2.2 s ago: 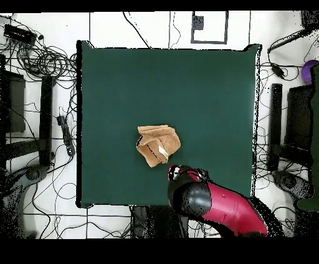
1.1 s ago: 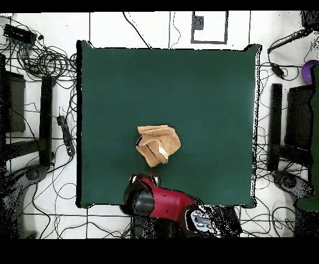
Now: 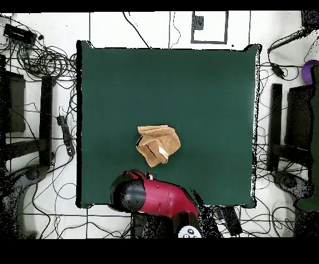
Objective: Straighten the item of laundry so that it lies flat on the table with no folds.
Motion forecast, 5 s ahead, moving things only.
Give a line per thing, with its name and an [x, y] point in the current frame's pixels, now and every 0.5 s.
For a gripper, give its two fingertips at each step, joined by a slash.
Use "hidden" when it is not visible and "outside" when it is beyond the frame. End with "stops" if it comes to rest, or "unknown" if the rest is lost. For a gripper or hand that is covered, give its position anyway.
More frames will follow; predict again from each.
tan towel: [159, 144] [159, 144] [159, 144] [159, 144] [159, 144] [158, 146] [151, 155] [141, 169] stops
gripper: [136, 173]/[146, 174] [133, 154]/[144, 156] [135, 144]/[144, 148] [141, 147]/[149, 151] [143, 148]/[146, 149] [139, 151]/[139, 151] [124, 170]/[124, 170] [109, 188]/[109, 188] [108, 188]/[109, 188] [110, 183]/[114, 191] [113, 187]/[117, 196]

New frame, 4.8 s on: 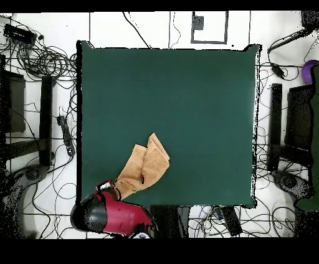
gripper: [113, 184]/[117, 193] [112, 196]/[116, 207] [124, 184]/[129, 195] [132, 152]/[138, 161] [131, 152]/[137, 159] [150, 170]/[155, 179] [158, 172]/[163, 183] [161, 164]/[167, 173] [153, 165]/[159, 172] [149, 172]/[155, 178] [151, 172]/[156, 177]

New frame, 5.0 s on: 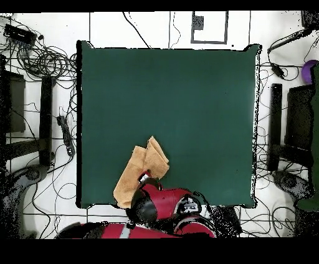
tan towel: [141, 173] [141, 173] [131, 174] [120, 172] [117, 167] stops
gripper: [150, 172]/[156, 177] [151, 173]/[154, 175] [139, 177]/[141, 179] [122, 172]/[124, 174] [118, 156]/[121, 161] [107, 151]/[112, 159] [88, 157]/[92, 166] [120, 144]/[123, 155] [139, 139]/[142, 150] [121, 127]/[125, 137] [129, 133]/[133, 143]

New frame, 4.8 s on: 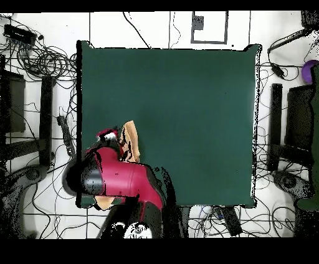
tan towel: [117, 165] [117, 165] [117, 165] [118, 166] [120, 167] [122, 167] stops
gripper: [122, 129]/[127, 139] [138, 142]/[142, 152] [122, 146]/[127, 154] [120, 150]/[125, 158] [136, 159]/[141, 167] [142, 163]/[147, 171] [141, 166]/[146, 175] [140, 175]/[145, 183] [143, 181]/[143, 181] [139, 179]/[143, 185] [140, 175]/[145, 182]

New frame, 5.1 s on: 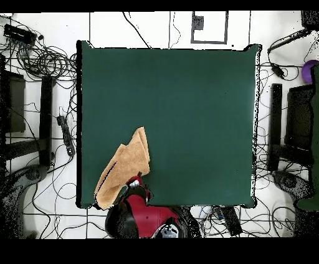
tan towel: [124, 168] [124, 168] [124, 168] [124, 168] [124, 168] [124, 168] [125, 168] [121, 168] [109, 162] [107, 161] [107, 160]
gripper: [142, 174]/[147, 182] [144, 172]/[149, 180] [144, 168]/[149, 175] [145, 163]/[149, 171] [145, 158]/[149, 166] [146, 160]/[147, 161] [147, 162]/[147, 163] [139, 159]/[139, 160] [120, 148]/[121, 149] [107, 139]/[112, 147] [104, 143]/[106, 153]

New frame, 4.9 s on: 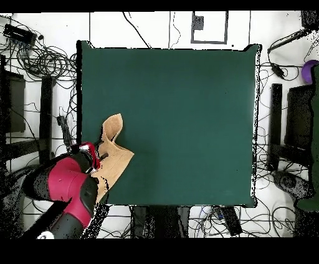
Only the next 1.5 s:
gripper: [103, 142]/[106, 152] [108, 139]/[109, 149] [113, 129]/[113, 140] [172, 121]/[168, 133]

